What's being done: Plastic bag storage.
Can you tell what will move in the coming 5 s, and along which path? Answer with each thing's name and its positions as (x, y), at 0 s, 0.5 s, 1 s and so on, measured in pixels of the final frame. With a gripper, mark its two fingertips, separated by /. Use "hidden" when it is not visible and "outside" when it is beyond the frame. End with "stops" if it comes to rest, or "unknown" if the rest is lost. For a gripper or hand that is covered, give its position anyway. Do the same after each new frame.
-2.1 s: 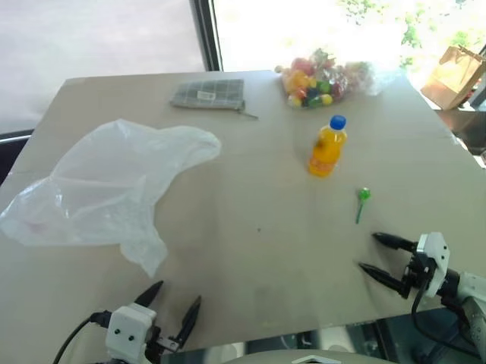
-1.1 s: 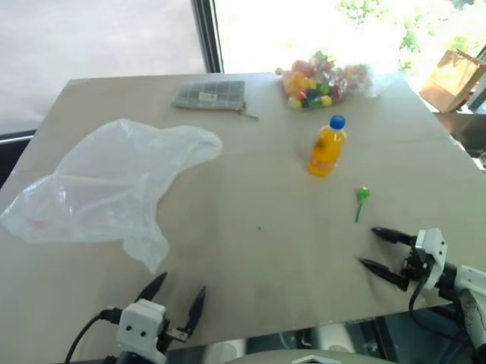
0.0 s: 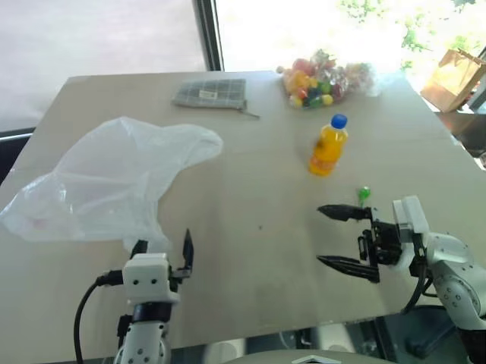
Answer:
white plastic bag: (115, 184) (113, 183) (113, 182) (127, 187) (148, 196) (169, 206) (184, 191) (200, 171) (204, 173) (189, 161) (187, 157)
green lollipop: (362, 202) (362, 202) (362, 202) (340, 204) (304, 207) (267, 210) hidden hidden (222, 194) hidden hidden
orange drink bottle with blue cap: (327, 148) (327, 148) (327, 148) (326, 147) (323, 145) (320, 144) stops
left gripper: (144, 237)/(188, 228) (155, 234)/(168, 228) (161, 228)/(165, 225) (179, 237)/(184, 235) (206, 255)/(211, 255) (234, 273)/(238, 274) (228, 270)/(233, 272) (214, 257)/(219, 258) (199, 234)/(204, 235) (156, 181)/(161, 182) (155, 167)/(160, 168)
right gripper: (317, 257)/(317, 209) (329, 226)/(344, 194) (342, 195)/(367, 184) (322, 192)/(345, 186) (285, 199)/(300, 191) (249, 206)/(256, 197) (237, 168)/(242, 160) (242, 132)/(247, 122) (225, 180)/(234, 158) (248, 193)/(264, 167) (313, 137)/(342, 121)

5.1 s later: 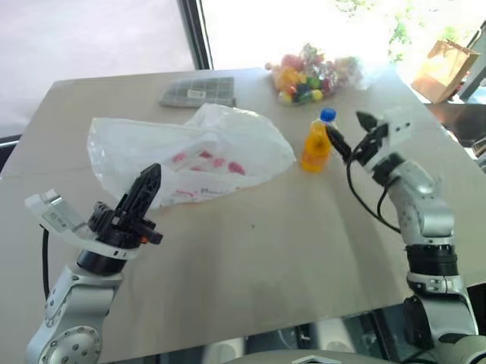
white plastic bag: (187, 156) (187, 157) (188, 158) (188, 159) (191, 159) (193, 158) (195, 158) (202, 161) (204, 165) (206, 164) (206, 149)
orange drink bottle with blue cap: (318, 142) (318, 139) (332, 96) (303, 79) (231, 155) (232, 158) (233, 161) (233, 181) (233, 195) (236, 198) (245, 174)
left gripper: (155, 164)/(159, 165) (156, 164)/(161, 165) (158, 168)/(162, 170) (161, 171)/(165, 173) (160, 170)/(164, 171) (158, 167)/(163, 168) (156, 164)/(161, 164) (162, 161)/(166, 162) (166, 161)/(170, 162) (159, 151)/(164, 152) (113, 103)/(118, 105)
right gripper: (326, 125)/(357, 111) (307, 138)/(335, 128) (303, 87)/(335, 84) (262, 80)/(285, 62) (196, 191)/(195, 138) (215, 188)/(216, 141) (233, 186)/(237, 144) (256, 193)/(260, 154) (268, 191)/(280, 163) (284, 179)/(296, 165) (304, 139)/(311, 132)

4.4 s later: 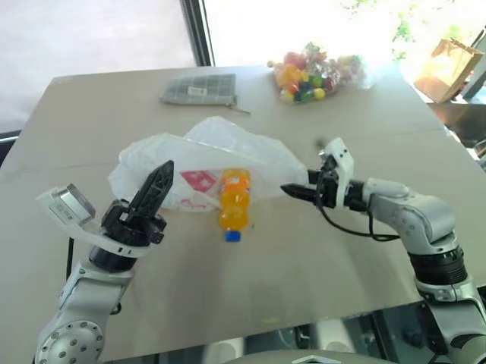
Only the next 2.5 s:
white plastic bag: (207, 167) (206, 152) (205, 136) (234, 89) (247, 97) (245, 102)
orange drink bottle with blue cap: (235, 202) (243, 179) (252, 155) (295, 157) (295, 136) (296, 123)
left gripper: (169, 161)/(173, 162) (123, 113)/(128, 114) (77, 65)/(82, 67) (50, 3)/(56, 5) (103, 41)/(109, 42) (133, 144)/(149, 148)
right gripper: (280, 187)/(293, 172) (300, 147)/(308, 138) (320, 107)/(323, 105) (371, 7)/(377, 5) (397, 0)/(407, 0) (363, 107)/(373, 96)

